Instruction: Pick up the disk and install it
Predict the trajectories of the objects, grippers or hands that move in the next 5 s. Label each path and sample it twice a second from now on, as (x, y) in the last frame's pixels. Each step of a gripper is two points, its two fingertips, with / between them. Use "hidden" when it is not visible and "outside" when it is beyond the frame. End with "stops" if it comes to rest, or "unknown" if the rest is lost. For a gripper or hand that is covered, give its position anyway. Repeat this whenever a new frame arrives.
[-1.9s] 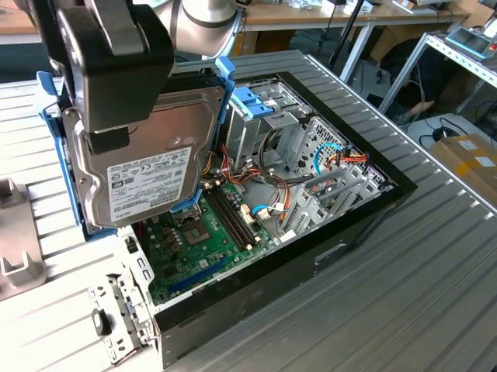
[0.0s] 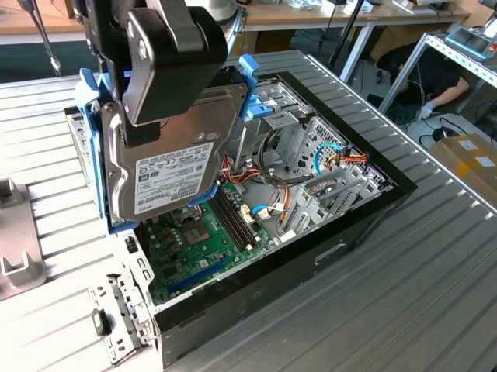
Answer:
hard disk in blue caddy: (169, 145) (174, 144) (181, 143) (187, 142) (193, 141) (198, 140) (204, 139) (209, 139) (215, 138) (220, 137) (226, 136)
gripper: (141, 114)/(157, 143) (146, 113)/(163, 141) (152, 112)/(170, 140) (159, 111)/(176, 139) (165, 111)/(182, 138) (170, 110)/(187, 137) (175, 109)/(192, 136) (182, 108)/(200, 134) (191, 107)/(208, 133) (197, 106)/(215, 131) (203, 105)/(221, 130)

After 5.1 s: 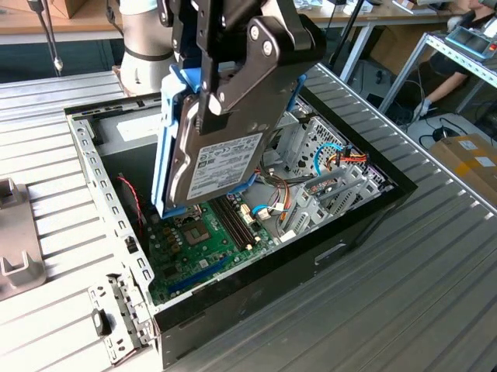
hard disk in blue caddy: (228, 136) (232, 135) (236, 135) (239, 134) (242, 133) (246, 133) (249, 133) (252, 133) (256, 133) (258, 133) (260, 133)
gripper: (204, 105)/(222, 130) (209, 104)/(227, 129) (214, 104)/(232, 128) (218, 104)/(235, 128) (221, 103)/(239, 127) (225, 103)/(243, 127) (229, 103)/(247, 127) (233, 103)/(250, 126) (236, 103)/(254, 127) (239, 104)/(257, 127) (242, 105)/(260, 128)

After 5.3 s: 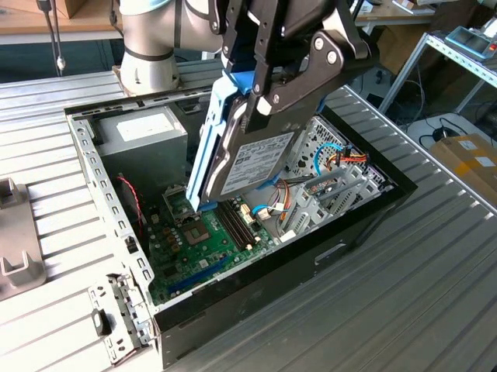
hard disk in blue caddy: (262, 133) (265, 134) (268, 134) (271, 135) (274, 135) (277, 135) (280, 136) stops
gripper: (244, 105)/(262, 128) (247, 106)/(265, 129) (250, 106)/(269, 129) (255, 107)/(273, 130) (259, 108)/(277, 130) (262, 108)/(281, 130) (265, 108)/(283, 130) (267, 108)/(285, 130) stops

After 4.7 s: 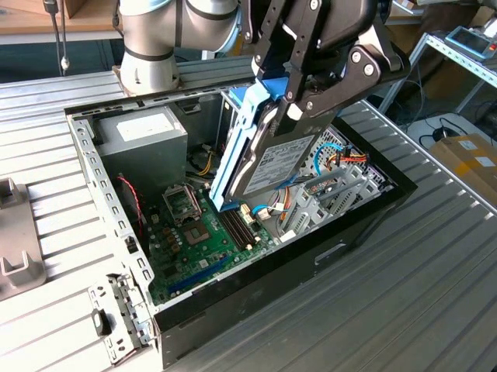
hard disk in blue caddy: (283, 136) (283, 137) (284, 138) (285, 138) (286, 139) (288, 139) (289, 139) (290, 140) (292, 140) stops
gripper: (269, 109)/(287, 131) (269, 110)/(287, 132) (269, 110)/(287, 132) (270, 111)/(288, 133) (272, 112)/(289, 134) (274, 113)/(292, 134) (276, 113)/(294, 134) (278, 114)/(296, 135) (280, 114)/(297, 135) (281, 115)/(299, 136) (283, 116)/(301, 136)

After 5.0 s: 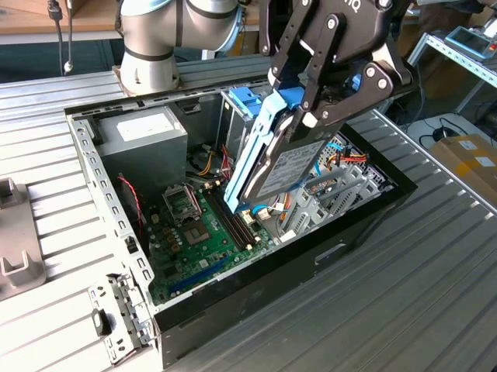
hard disk in blue caddy: (295, 141) (300, 141) (304, 141) (307, 141) (311, 141) (314, 142) (316, 142) (319, 143) (323, 142) (327, 142) (330, 142)
gripper: (283, 116)/(301, 136) (287, 116)/(304, 137) (293, 116)/(310, 136) (298, 117)/(315, 136) (302, 117)/(319, 137) (305, 118)/(322, 137) (307, 119)/(323, 138) (309, 120)/(326, 138) (314, 119)/(331, 137) (319, 118)/(335, 137) (321, 119)/(338, 137)

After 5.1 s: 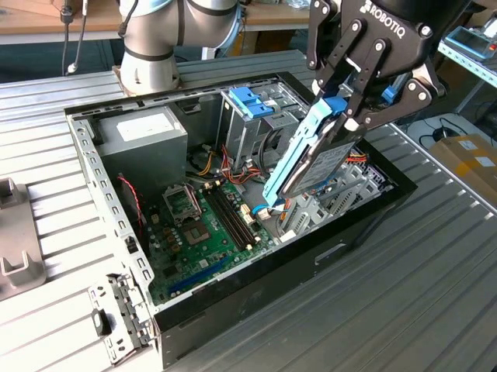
hard disk in blue caddy: (330, 142) (335, 142) (339, 141) (343, 141) (347, 140) (351, 140) (354, 140) (358, 139) (363, 139) (367, 139) (370, 138)
gripper: (322, 119)/(338, 137) (325, 119)/(342, 137) (331, 119)/(348, 136) (337, 118)/(353, 135) (342, 117)/(358, 134) (345, 117)/(361, 134) (349, 117)/(365, 134) (353, 117)/(369, 133) (358, 116)/(374, 132) (363, 116)/(378, 132) (367, 116)/(383, 131)

